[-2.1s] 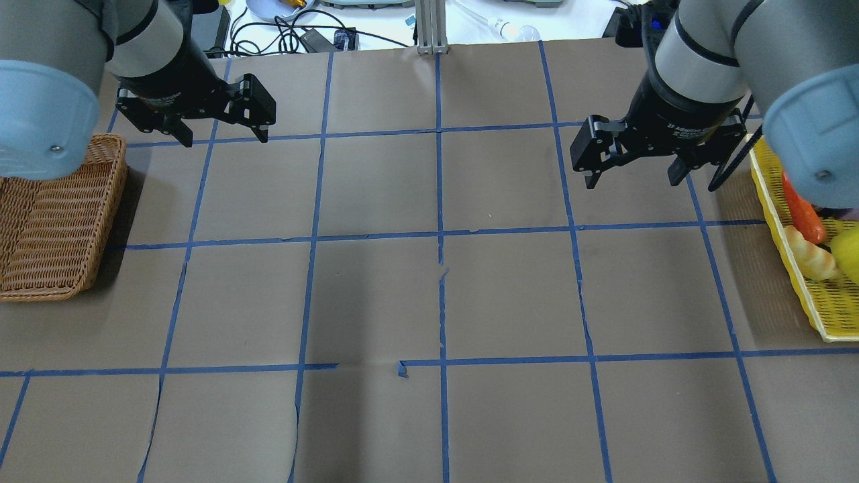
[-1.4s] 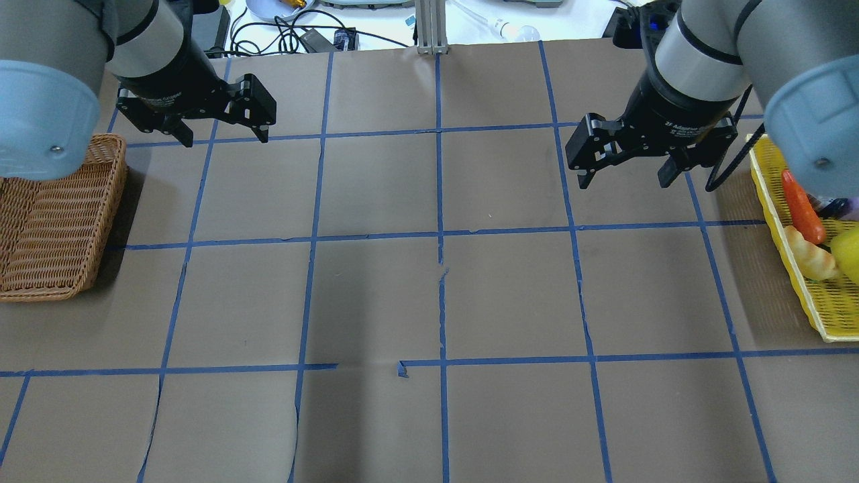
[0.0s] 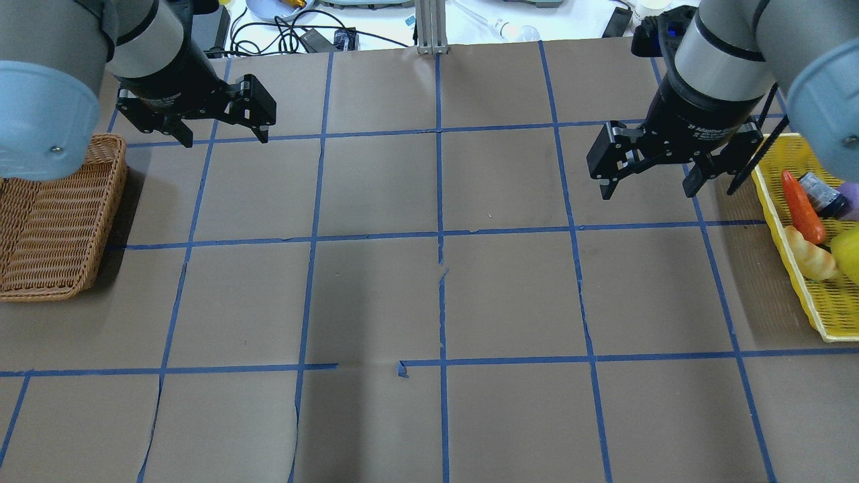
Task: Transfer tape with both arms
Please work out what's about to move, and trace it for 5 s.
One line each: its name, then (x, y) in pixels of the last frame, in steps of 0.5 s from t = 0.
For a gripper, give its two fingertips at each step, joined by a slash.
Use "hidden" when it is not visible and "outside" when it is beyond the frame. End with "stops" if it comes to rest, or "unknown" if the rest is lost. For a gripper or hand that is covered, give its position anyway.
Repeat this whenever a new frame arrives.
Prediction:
robot's right gripper: (606, 193)/(683, 191) (606, 195)/(683, 193) (607, 198)/(684, 197) (607, 201)/(684, 201) (607, 201)/(684, 200) (690, 171)/(765, 171) (845, 187)/outside outside (858, 235)/outside (848, 249)/outside outside

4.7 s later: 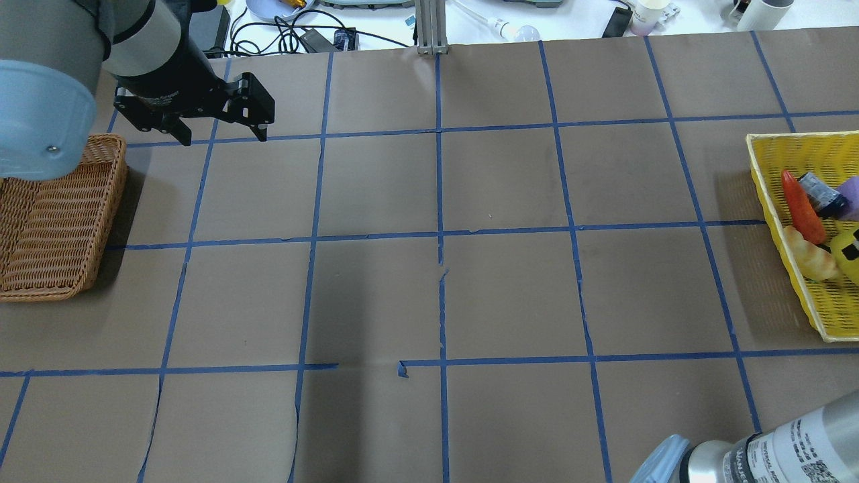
yellow tape roll: (858, 252) hidden (840, 195) (708, 178) (574, 185) (478, 206) (439, 224) (432, 225) stops
robot's left gripper: (192, 140)/(261, 135) (192, 140)/(261, 135) (192, 140)/(261, 135) (192, 140)/(261, 135) (192, 140)/(261, 135) (192, 140)/(261, 135) (192, 139)/(261, 134) (192, 139)/(261, 134) (192, 139)/(261, 134) (196, 143)/(265, 139) (236, 140)/(300, 133)
robot's right gripper: (852, 254)/outside outside (852, 203)/outside (675, 170)/(689, 169) (525, 173)/(538, 174) (440, 201)/(451, 203) (410, 218)/(421, 220) (400, 200)/(435, 206) (476, 158)/(533, 162) (601, 163)/(669, 154) (635, 179)/(707, 167)

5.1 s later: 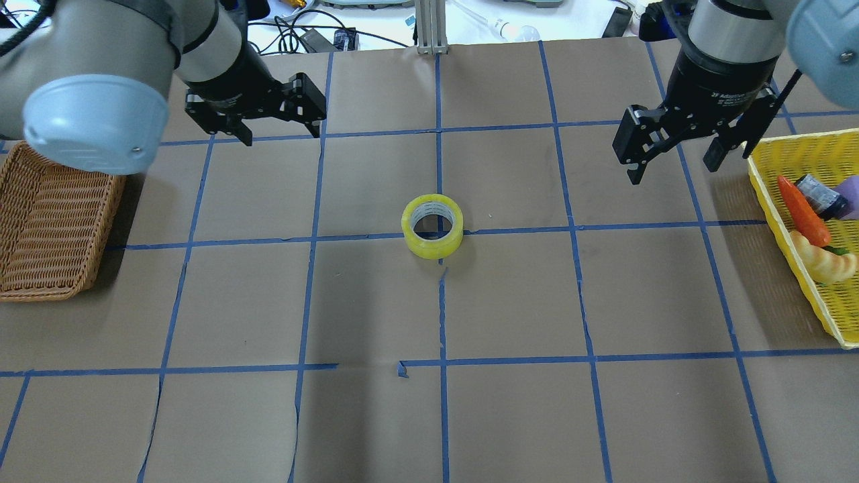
yellow tape roll: (432, 225) (432, 225) (432, 225) (428, 221) (421, 213) (414, 205) (332, 186) (174, 155) (87, 181) (50, 204) (58, 209)
robot's left gripper: (254, 141)/(316, 132) (340, 155)/(393, 144) (372, 181)/(418, 173) (385, 214)/(429, 209) (395, 218)/(428, 218) (395, 212)/(405, 213) (332, 170)/(343, 170) (150, 136)/(161, 138) (26, 166)/(36, 170) (26, 193)/(35, 197) (13, 181)/(38, 193)
robot's right gripper: (635, 178)/(707, 167) (627, 173)/(701, 162) (611, 175)/(683, 172) (609, 181)/(682, 183) (608, 187)/(682, 189) (608, 188)/(681, 190) (612, 188)/(685, 189) stops

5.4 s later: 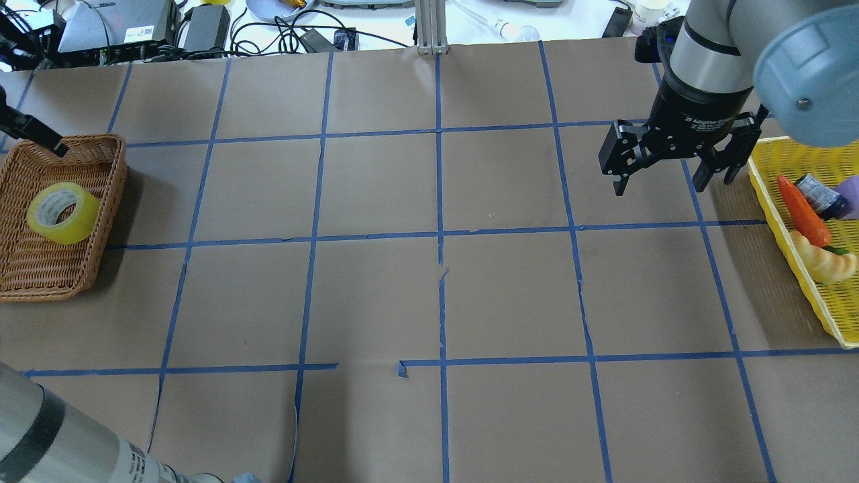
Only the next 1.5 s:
robot's left gripper: (19, 137)/(60, 153) (97, 118)/(153, 122) (192, 144)/(259, 144) (185, 156)/(256, 152)

